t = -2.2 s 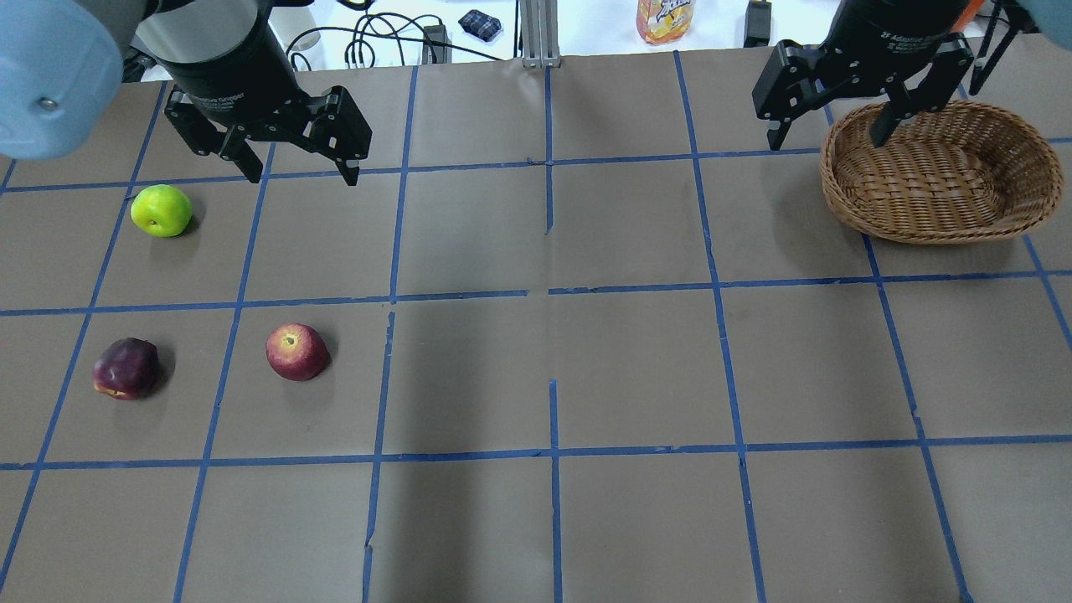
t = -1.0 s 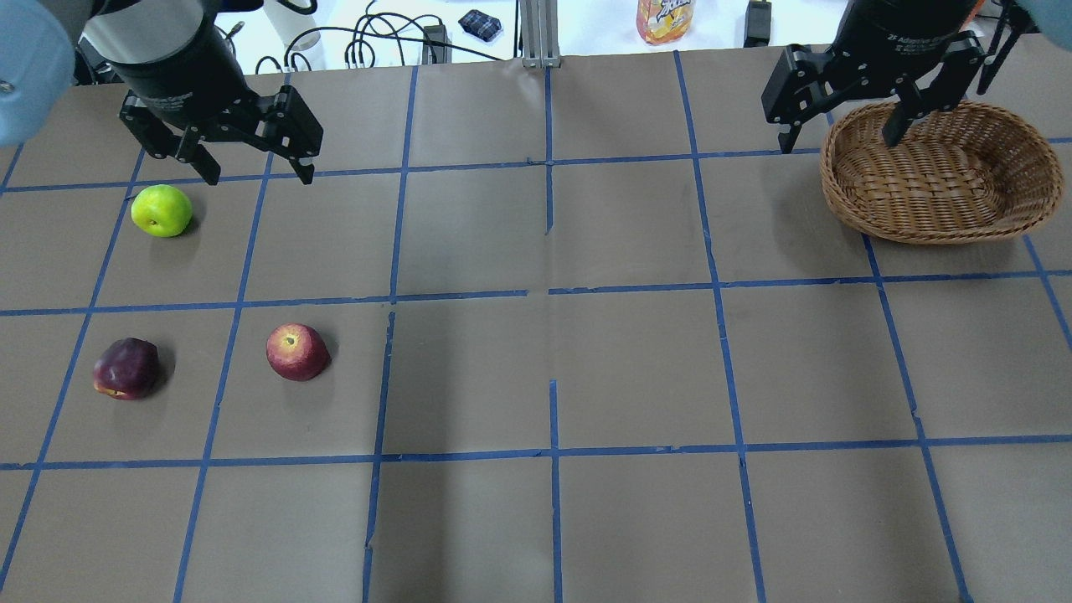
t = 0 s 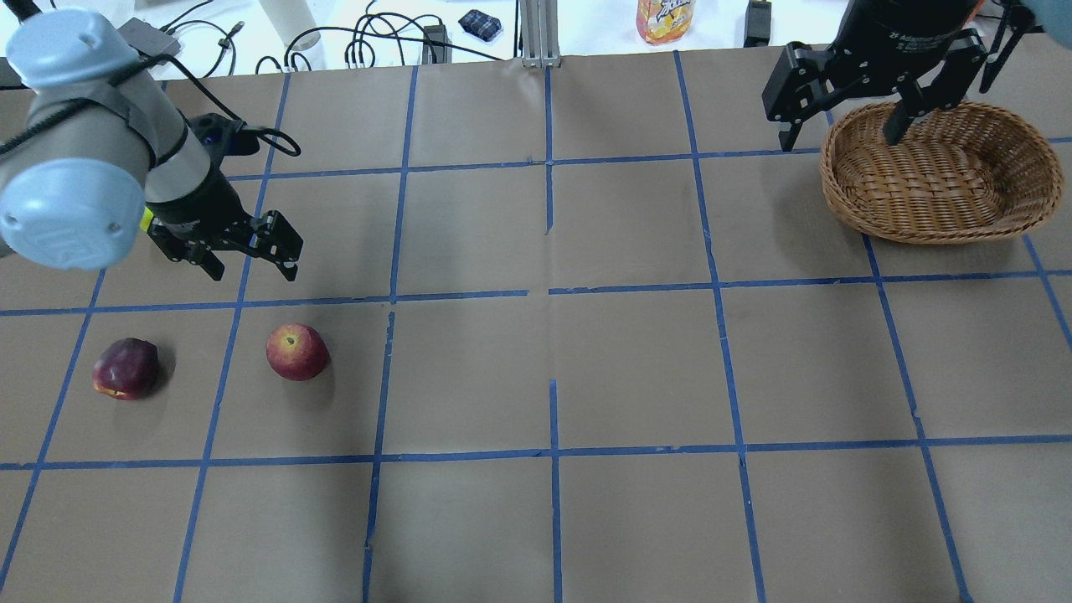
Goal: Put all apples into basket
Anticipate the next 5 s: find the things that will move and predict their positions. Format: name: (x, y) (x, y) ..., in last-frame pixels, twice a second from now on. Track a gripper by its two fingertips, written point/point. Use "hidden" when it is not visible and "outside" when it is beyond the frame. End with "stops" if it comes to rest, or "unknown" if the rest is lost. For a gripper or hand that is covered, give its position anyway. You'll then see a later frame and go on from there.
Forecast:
red apple: (297, 352) (297, 352) (297, 351) (334, 330) (426, 301) (507, 287) (537, 280) stops
robot's left gripper: (227, 279)/(294, 278) (263, 341)/(323, 343) (272, 353)/(323, 356) (293, 337)/(339, 335) (405, 309)/(450, 294) (496, 298)/(539, 278) (521, 288)/(561, 266) (514, 282)/(567, 253) (460, 217)/(522, 199) (318, 204)/(388, 205) (190, 222)/(264, 234)
robot's right gripper: (787, 144)/(884, 139) (788, 145)/(884, 140) (788, 147)/(885, 142) (788, 144)/(884, 138) (786, 142)/(882, 137) (783, 146)/(877, 140) (775, 150)/(868, 144) (761, 165)/(848, 161) (734, 167)/(816, 165) (626, 195)/(701, 198) (551, 232)/(619, 236)

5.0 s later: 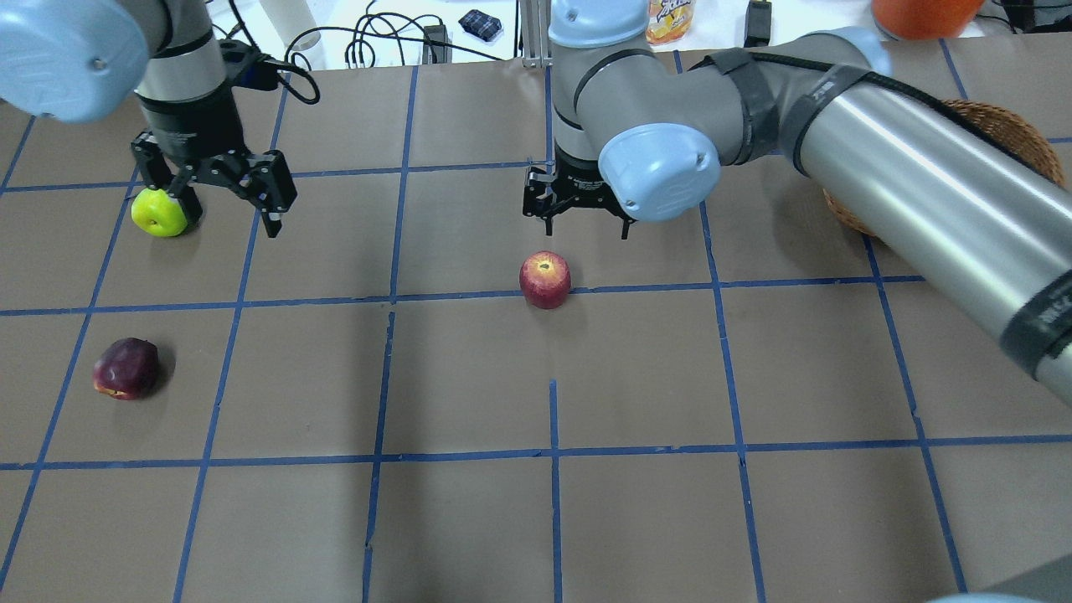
red apple: (544, 280) (544, 280) (544, 279) (544, 279) (544, 278) (561, 236) (728, 147) (928, 123) (993, 142) (1004, 158) (999, 173)
dark red apple: (127, 368) (127, 368) (127, 370) (127, 372) (127, 373) (129, 375) (141, 369) (205, 346) (373, 314) (470, 296) (534, 281)
robot's left gripper: (200, 221)/(273, 233) (92, 245)/(162, 256) (79, 285)/(139, 300) (111, 338)/(164, 353) (113, 356)/(166, 371) (116, 359)/(165, 373) (122, 359)/(166, 369) (188, 334)/(237, 338) (350, 308)/(399, 299) (474, 291)/(520, 276) (510, 278)/(554, 261)
robot's right gripper: (555, 230)/(623, 234) (530, 254)/(594, 255) (518, 257)/(577, 259) (519, 270)/(577, 272) (523, 276)/(571, 278) (539, 227)/(589, 232) (699, 131)/(753, 142) (901, 120)/(961, 115) (971, 140)/(1029, 130) (982, 167)/(1035, 157) (976, 167)/(1037, 155)

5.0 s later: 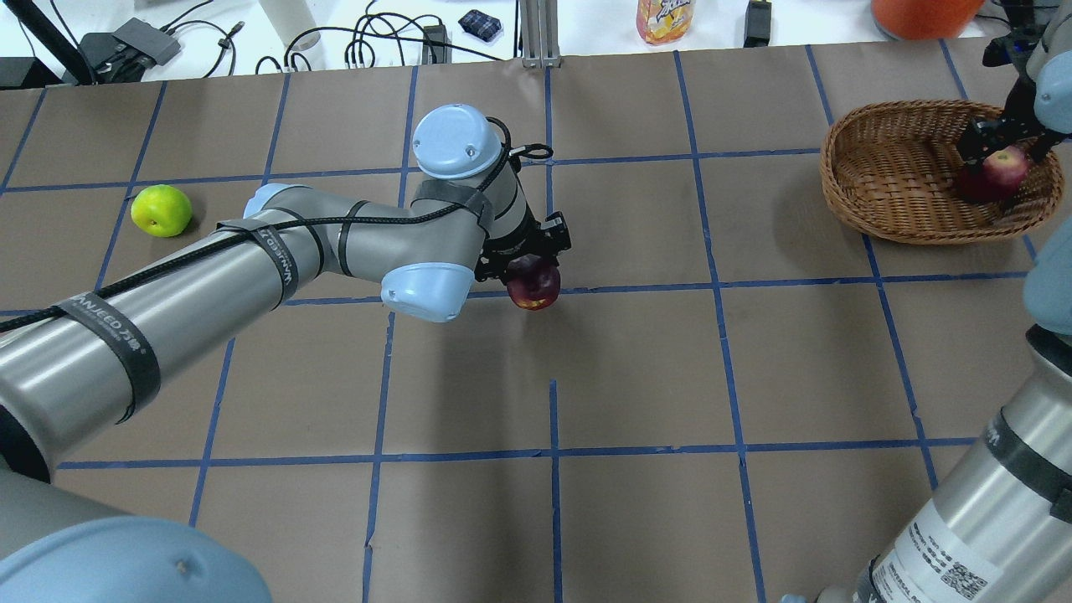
dark red apple: (533, 281) (550, 279) (578, 265) stops
green apple: (161, 211) (161, 211) hidden hidden (161, 211) (161, 211) (161, 211) (161, 211) (162, 211) (169, 206) (192, 193)
robot's left gripper: (509, 278)/(553, 261) (509, 275)/(564, 253) (466, 235)/(527, 217) (322, 205)/(384, 197) (200, 202)/(258, 196) (145, 173)/(204, 177) (105, 180)/(163, 184) (115, 192)/(170, 197) (133, 206)/(184, 211) (141, 206)/(187, 211) (169, 192)/(218, 196)
robot's right gripper: (977, 168)/(1035, 157) (975, 157)/(1043, 146) (894, 126)/(964, 127) (705, 133)/(773, 129) (585, 200)/(648, 184) (545, 251)/(603, 231) (539, 271)/(595, 253) (534, 276)/(588, 259) (536, 267)/(591, 250) (544, 258)/(600, 242) (545, 273)/(599, 258)

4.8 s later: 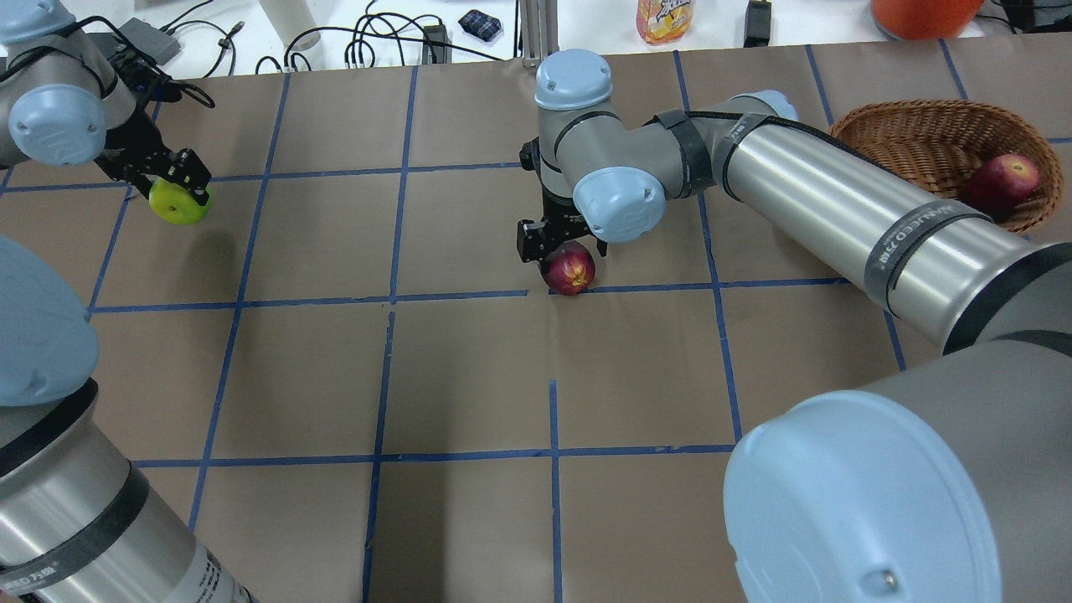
dark red apple: (568, 268) (573, 256) (651, 202) (854, 161) (932, 157) (945, 166) (952, 170) (953, 169) hidden hidden (953, 169)
green apple: (178, 198) (219, 184) (287, 187) (428, 213) (502, 245) (540, 277) (562, 293) stops
robot's left gripper: (157, 195)/(204, 200) (186, 185)/(239, 187) (259, 183)/(317, 184) (398, 211)/(455, 210) (506, 263)/(561, 260) (523, 287)/(578, 284) (513, 262)/(575, 257) (421, 229)/(492, 228) (301, 225)/(384, 228) (268, 253)/(352, 257) (260, 253)/(346, 257)
robot's right gripper: (545, 269)/(600, 254) (546, 271)/(596, 256) (613, 207)/(666, 199) (840, 142)/(901, 144) (925, 159)/(984, 161) (924, 168)/(984, 170) (928, 152)/(994, 155) (834, 124)/(900, 126) (650, 176)/(715, 168) (560, 252)/(623, 245) (547, 282)/(606, 278)

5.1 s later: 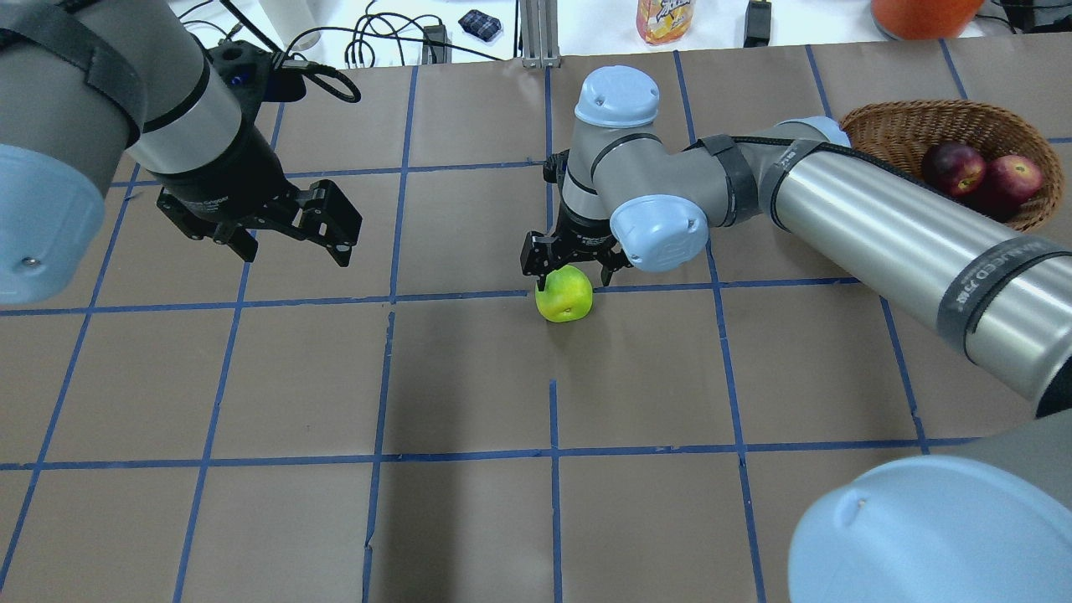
green apple: (565, 293) (565, 293) (567, 288) (645, 223) (780, 137) (871, 146) (884, 158) (875, 162) (863, 163) stops
robot's right gripper: (544, 286)/(603, 282) (537, 293)/(595, 289) (538, 283)/(589, 279) (592, 210)/(645, 209) (749, 120)/(805, 123) (839, 141)/(893, 141) (853, 155)/(904, 153) (855, 154)/(912, 152) (874, 143)/(940, 141) (854, 135)/(936, 140) (824, 195)/(916, 197)

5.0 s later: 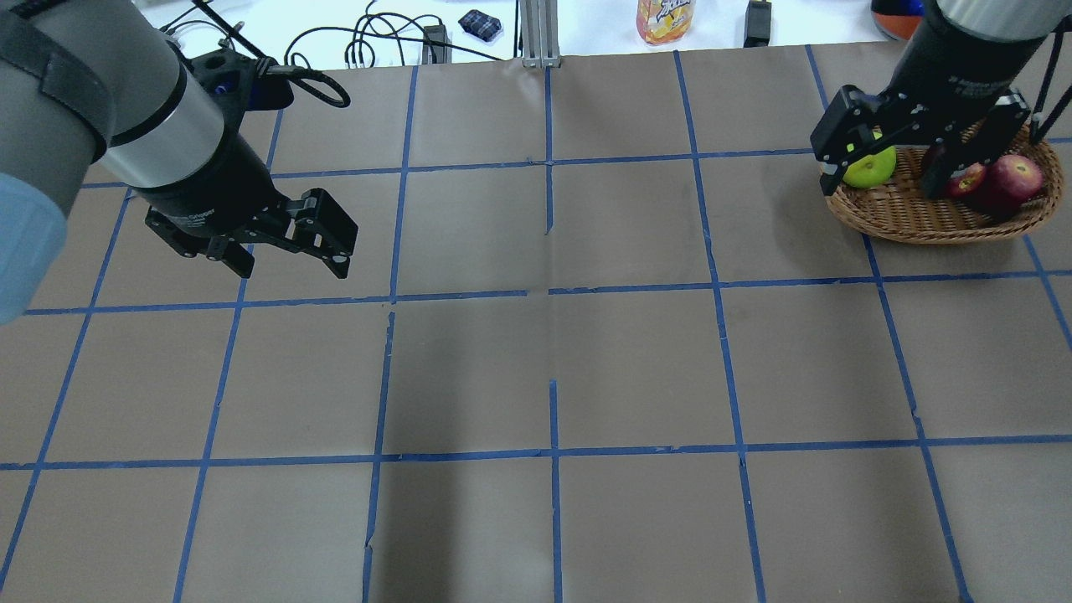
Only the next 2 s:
robot's left gripper: (256, 270)/(343, 270) (240, 265)/(327, 261) (238, 257)/(324, 249) (237, 261)/(323, 254) (234, 253)/(323, 249)
robot's right gripper: (827, 189)/(919, 192) (776, 223)/(870, 223) (770, 194)/(866, 194) (768, 184)/(864, 185) (767, 183)/(864, 184)

